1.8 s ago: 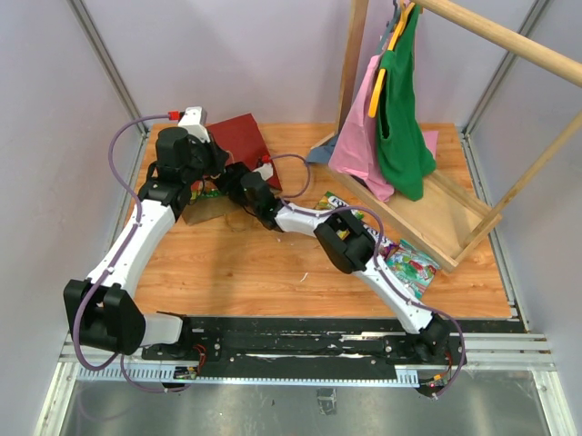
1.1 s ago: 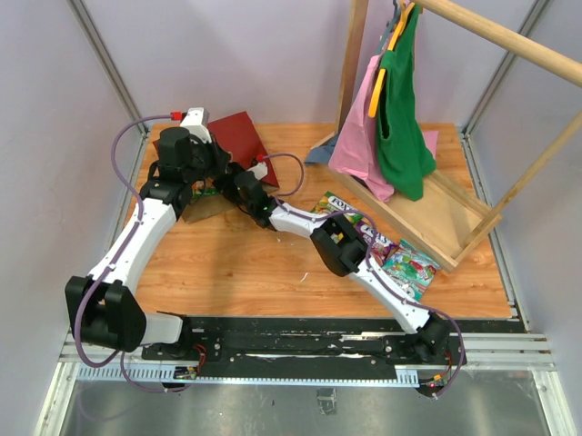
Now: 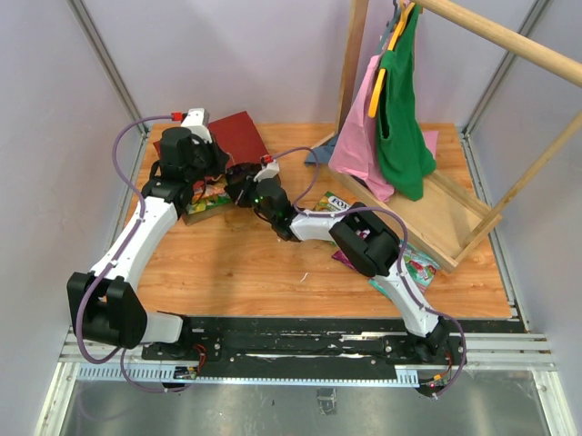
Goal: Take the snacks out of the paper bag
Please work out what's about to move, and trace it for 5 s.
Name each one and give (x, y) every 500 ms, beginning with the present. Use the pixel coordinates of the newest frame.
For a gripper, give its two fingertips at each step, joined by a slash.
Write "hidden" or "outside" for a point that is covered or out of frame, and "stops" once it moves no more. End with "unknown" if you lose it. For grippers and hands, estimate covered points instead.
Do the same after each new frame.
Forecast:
orange Fox's candy packet: (208, 187) (217, 185) (255, 199) (293, 220) (314, 255) (304, 279) (284, 277) (276, 274) (274, 274) (285, 272) (306, 269)
robot's right gripper: (225, 188)/(225, 188) (230, 180)/(230, 180) (240, 169)/(240, 169) (282, 196)/(282, 196) (313, 230)/(313, 230) (301, 257)/(301, 257) (277, 250)/(277, 250) (268, 236)/(284, 225) (253, 280)/(266, 266) (270, 270)/(283, 254) (280, 266)/(295, 243)

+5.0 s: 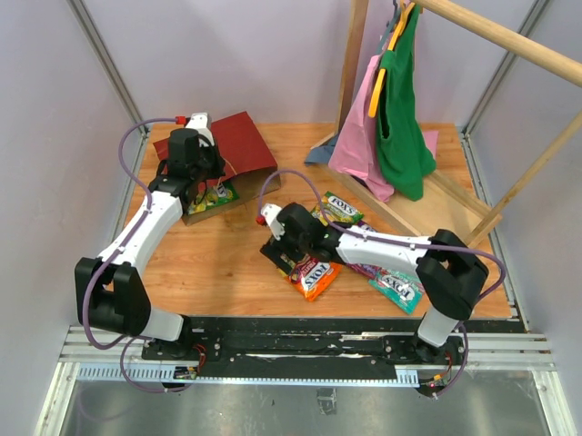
robot's right gripper: (276, 263)/(292, 240) (226, 217)/(241, 207) (216, 195)/(230, 192) (223, 196)/(237, 195) (224, 193)/(235, 193) (227, 198)/(228, 198) (228, 197)/(238, 201) (224, 195)/(234, 201) (227, 196)/(234, 204) (220, 193)/(226, 200) (220, 196)/(220, 196)

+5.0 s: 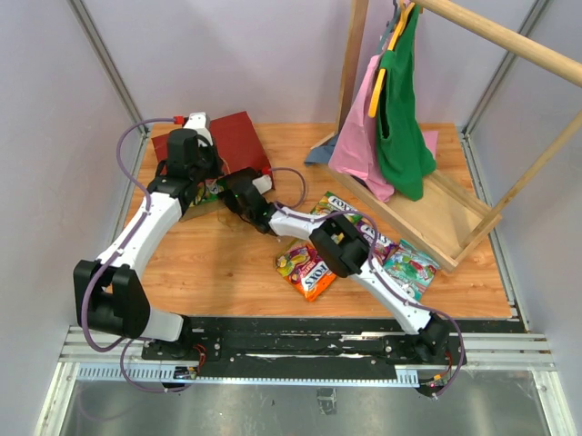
green Fox's candy packet: (205, 190) (226, 204) (248, 210) (284, 214) (287, 203) (293, 204) (288, 197) (293, 201) stops
robot's left gripper: (221, 161)/(221, 161) (218, 162)/(218, 162) (214, 162)/(214, 162) (213, 162)/(213, 162) (207, 161)/(207, 161) (206, 163)/(206, 163) (206, 164)/(206, 164) (206, 165)/(206, 165) (206, 164)/(206, 164) (211, 163)/(211, 163) (223, 165)/(223, 165)
robot's right gripper: (220, 196)/(220, 196) (246, 211)/(246, 211) (248, 200)/(248, 200) (283, 195)/(283, 195) (285, 179)/(285, 179) (298, 181)/(298, 181) (284, 166)/(284, 166) (313, 202)/(313, 202) (307, 193)/(319, 197) (261, 183)/(283, 171) (230, 188)/(237, 173)

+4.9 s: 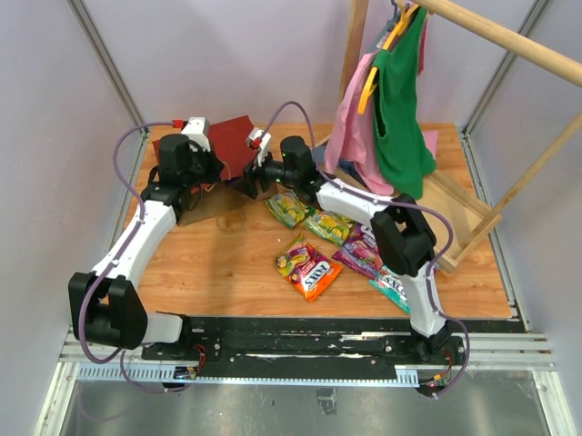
red paper bag: (215, 169) (215, 169) (215, 169) (215, 169) (215, 169) (215, 168) (215, 166) (216, 164) (212, 164) (207, 165) (202, 165)
robot's left gripper: (222, 164)/(222, 164) (223, 165)/(223, 165) (218, 164)/(219, 164) (186, 156)/(218, 151) (205, 197)/(224, 188) (222, 241)/(229, 225) (238, 217)/(238, 205) (238, 209)/(236, 197) (231, 204)/(228, 192) (206, 202)/(202, 190) (187, 191)/(182, 179)
robot's right gripper: (233, 186)/(242, 171) (222, 182)/(225, 174) (221, 176)/(221, 176) (225, 173)/(225, 173) (226, 167)/(226, 167) (226, 166)/(226, 166) (227, 167)/(227, 167) (233, 163)/(233, 163) (240, 166)/(240, 166) (221, 182)/(221, 182) (202, 168)/(202, 168)

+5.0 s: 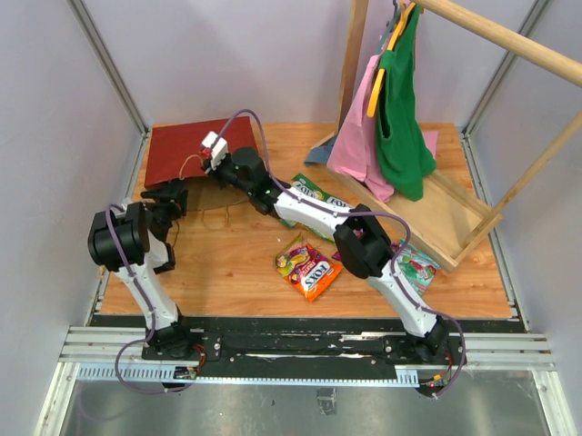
robot's left gripper: (186, 190)/(181, 178) (174, 192)/(168, 180) (201, 199)/(197, 185) (205, 206)/(200, 193) (211, 192)/(207, 179) (214, 185)/(209, 172) (211, 187)/(207, 175) (211, 171)/(209, 161) (224, 182)/(222, 172) (228, 184)/(225, 172) (231, 169)/(230, 166)
robot's right gripper: (201, 168)/(201, 168) (187, 174)/(187, 174) (204, 173)/(204, 173) (204, 156)/(204, 156) stops

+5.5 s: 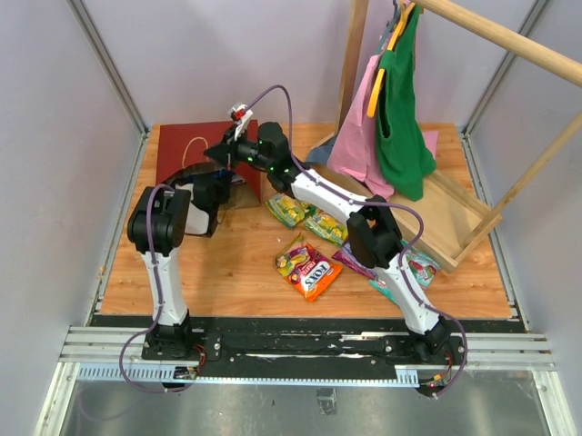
purple candy packet: (227, 175) (228, 184) (229, 187) (229, 188) (229, 191) (203, 183) (174, 199) (164, 252) (163, 279) (162, 274) (166, 254)
robot's left gripper: (228, 176)/(228, 176) (224, 188)/(224, 188) (225, 193)/(225, 188) (228, 198)/(227, 193) (226, 201)/(226, 200) (211, 194)/(211, 192) (157, 178)/(158, 177) (138, 251)/(139, 250) (145, 279)/(145, 277) (142, 271)/(146, 250) (134, 249)/(142, 217)

